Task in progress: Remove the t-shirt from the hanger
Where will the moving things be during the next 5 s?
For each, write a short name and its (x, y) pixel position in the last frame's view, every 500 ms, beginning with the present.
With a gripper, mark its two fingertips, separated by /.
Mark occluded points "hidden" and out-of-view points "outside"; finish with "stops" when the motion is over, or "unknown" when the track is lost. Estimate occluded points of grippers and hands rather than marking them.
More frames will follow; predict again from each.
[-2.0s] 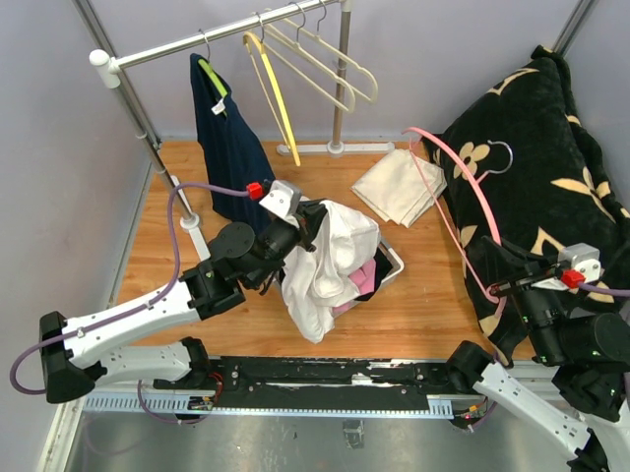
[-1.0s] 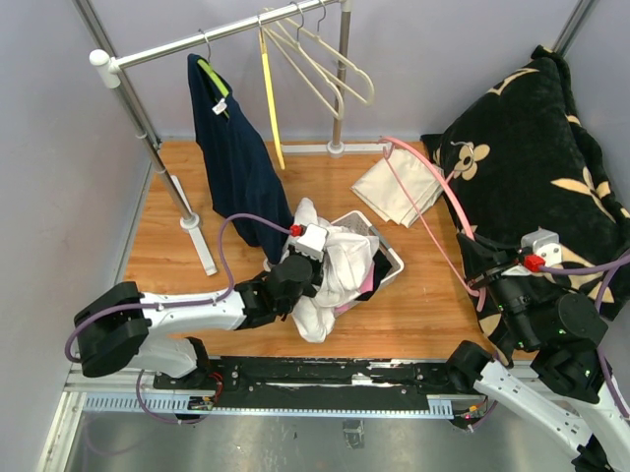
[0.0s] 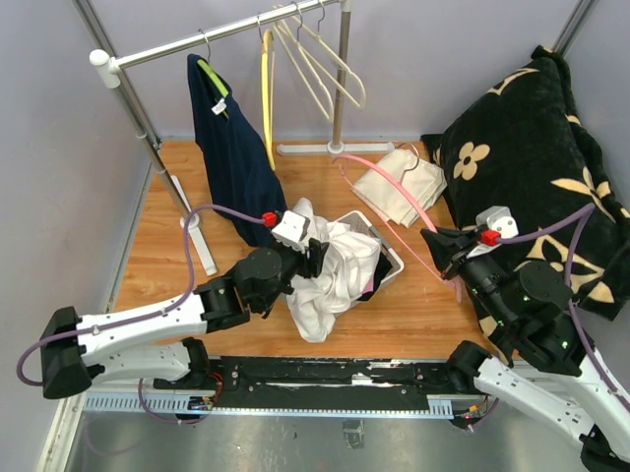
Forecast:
pink hanger: (404, 210) (365, 187) (327, 129) (301, 90) (304, 78) (306, 68) (298, 68) (296, 74) (302, 84) stops
robot's left gripper: (307, 232)/(328, 241) (292, 231)/(312, 240) (275, 226)/(297, 236) (256, 231)/(278, 239) (254, 233)/(277, 241) (246, 229)/(280, 241) (239, 227)/(276, 237) (234, 224)/(272, 233) (239, 223)/(277, 233) (240, 226)/(277, 236) (243, 233)/(280, 242)
robot's right gripper: (423, 227)/(426, 225) (385, 199)/(388, 197) (344, 141)/(348, 139) (316, 105)/(319, 103) (323, 99)/(326, 97) (322, 84)/(326, 83) (309, 81)/(312, 79) (304, 91)/(325, 79) (325, 82)/(349, 66) (276, 119)/(297, 101) (239, 128)/(261, 106)

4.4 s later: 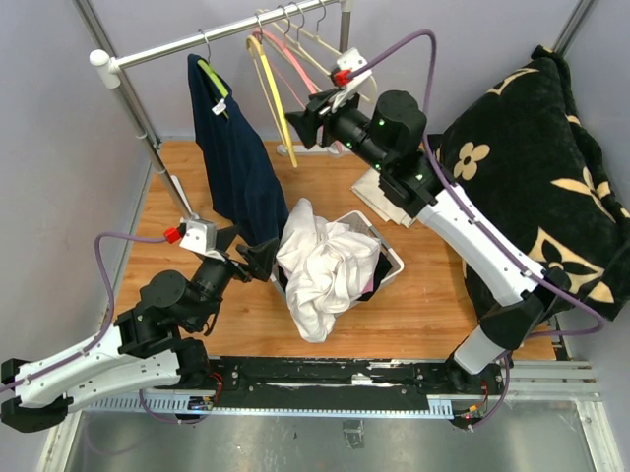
navy t-shirt: (237, 163) (238, 164) (239, 165) (239, 166) (237, 165) (235, 162) (241, 160) (253, 164) (266, 168) (290, 142) (332, 125)
green hanger: (219, 89) (219, 89) (219, 89) (219, 89) (217, 89) (217, 89) (223, 87) (235, 99) (247, 111) (292, 65) (357, 28)
robot's left gripper: (241, 226)/(278, 236) (244, 232)/(280, 242) (236, 234)/(272, 241) (229, 235)/(264, 242) (224, 236)/(260, 242) (223, 236)/(258, 243) (225, 235)/(260, 241) (223, 233)/(259, 238) (221, 222)/(259, 226) (229, 215)/(269, 219) (238, 205)/(279, 211)
robot's right gripper: (286, 113)/(306, 97) (244, 126)/(266, 105) (227, 137)/(249, 117) (229, 132)/(249, 116) (231, 133)/(243, 123) (243, 125)/(248, 123) (251, 119)/(255, 116) (267, 127)/(272, 123) (291, 155)/(295, 151) (347, 124)/(352, 119) (430, 97)/(438, 93)

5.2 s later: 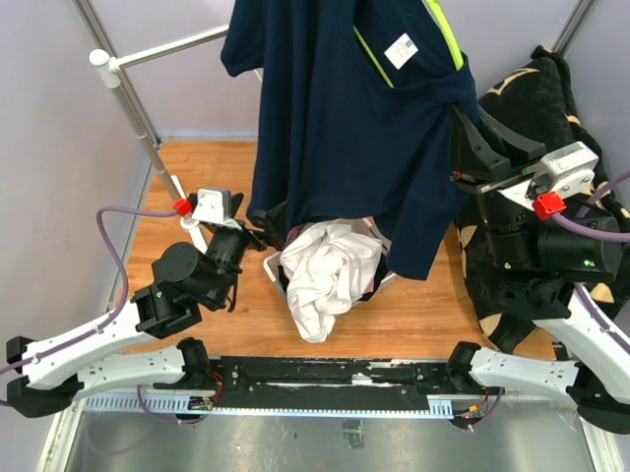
navy t-shirt: (357, 124) (361, 173) (356, 205) (357, 205) (357, 205) (345, 192) (333, 178) (332, 192) stops
green hanger: (390, 22) (364, 97) (335, 145) (335, 145) (335, 145) (336, 137) (336, 130) (328, 138) (327, 141) stops
robot's left gripper: (244, 193)/(287, 200) (256, 146)/(305, 159) (271, 128)/(320, 143) (276, 122)/(295, 127) (296, 115)/(297, 115) (337, 102)/(338, 102) (344, 110)/(344, 110) (371, 179)/(372, 180) (340, 170)/(356, 187) (305, 159)/(326, 174) (300, 140)/(315, 147)
robot's right gripper: (458, 97)/(466, 94) (431, 142)/(438, 138) (400, 185)/(405, 180) (393, 189)/(398, 184) (395, 185)/(399, 180) (396, 176)/(401, 172) (391, 181)/(396, 177) (383, 183)/(387, 179) stops

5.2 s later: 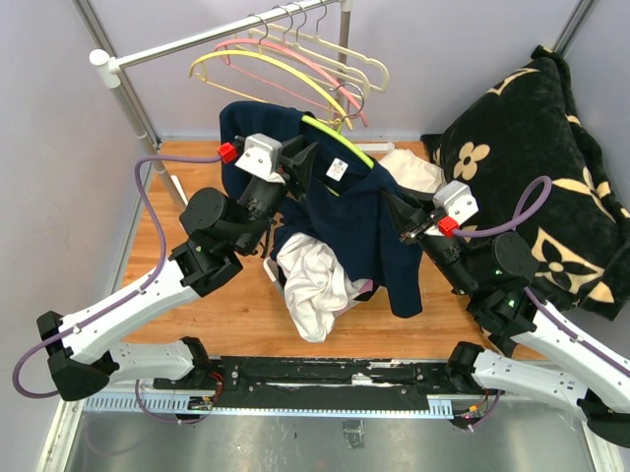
navy t-shirt: (332, 198) (333, 198) (333, 198) (333, 198) (332, 194) (331, 186) (330, 178) (335, 191) (340, 203) (344, 207) (348, 211)
green hanger: (323, 145) (324, 145) (324, 145) (324, 145) (325, 142) (329, 134) (337, 127) (331, 140) (325, 151) (327, 156) (328, 161)
robot's left gripper: (305, 136)/(317, 142) (299, 128)/(302, 130) (296, 124)/(307, 128) (288, 119)/(309, 126) (304, 123)/(304, 123) (325, 129)/(326, 129) (341, 125)/(342, 125) (326, 132)/(326, 132) (309, 121)/(310, 121) (293, 105)/(293, 106) (313, 102)/(314, 102)
robot's right gripper: (381, 184)/(386, 181) (383, 185)/(387, 181) (383, 185)/(387, 181) (383, 185)/(387, 181) (383, 185)/(387, 181) (387, 179)/(391, 175) (394, 173)/(398, 170) (390, 180)/(394, 177) (391, 186)/(395, 182) (400, 194)/(404, 190) (382, 192)/(385, 188)

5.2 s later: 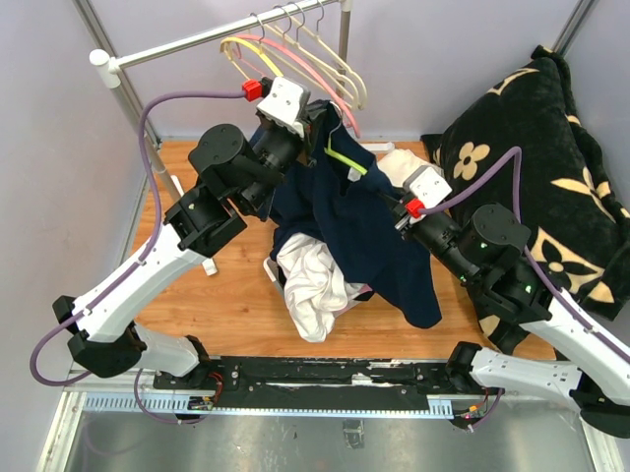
navy t-shirt: (349, 213) (349, 213) (348, 211) (345, 208) (345, 208) (340, 207) (338, 206) (337, 209) (337, 211) (336, 211) (332, 208)
green hanger: (329, 163) (329, 161) (330, 156) (332, 152) (332, 152) (328, 152) (325, 152) (322, 156) stops
robot's left gripper: (326, 108)/(327, 108) (321, 111)/(322, 111) (317, 109)/(318, 109) (347, 119)/(347, 120) (346, 126)/(347, 126) (348, 144)/(357, 154) (323, 136)/(347, 156) (325, 123)/(355, 144) (333, 124)/(351, 137) (340, 128)/(347, 132) (339, 127)/(340, 127)
robot's right gripper: (379, 189)/(383, 186) (381, 188)/(385, 184) (391, 189)/(395, 186) (386, 183)/(390, 180) (386, 185)/(390, 182) (384, 183)/(388, 180) (383, 182)/(387, 179) (379, 185)/(383, 181) (379, 188)/(383, 184) (376, 190)/(380, 187) (369, 197)/(394, 176)

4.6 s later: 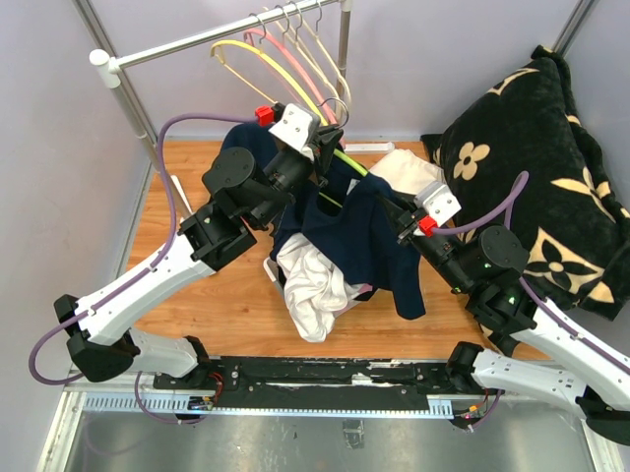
navy t-shirt: (336, 211) (331, 207) (327, 205) (328, 206) (325, 205) (327, 206) (326, 212) (324, 218) stops
green hanger: (318, 161) (318, 155) (318, 148) (318, 143) (320, 141) (327, 146) (329, 159) (328, 175) (330, 181) stops
robot's left gripper: (341, 128)/(343, 129) (337, 125)/(338, 126) (326, 106)/(327, 107) (330, 99)/(331, 99) (326, 89)/(328, 90) (331, 93)/(333, 93) (333, 95)/(335, 96) (333, 128)/(334, 129) (342, 137)/(343, 137) (345, 139)/(346, 139) (348, 138)/(349, 138)
robot's right gripper: (376, 190)/(380, 187) (372, 199)/(402, 174) (399, 208)/(430, 185) (394, 232)/(412, 218) (401, 237)/(402, 236) (405, 245)/(406, 245) (398, 249)/(414, 243) (424, 229)/(455, 218) (414, 224)/(445, 203) (374, 228)/(395, 207) (375, 219)/(385, 209)

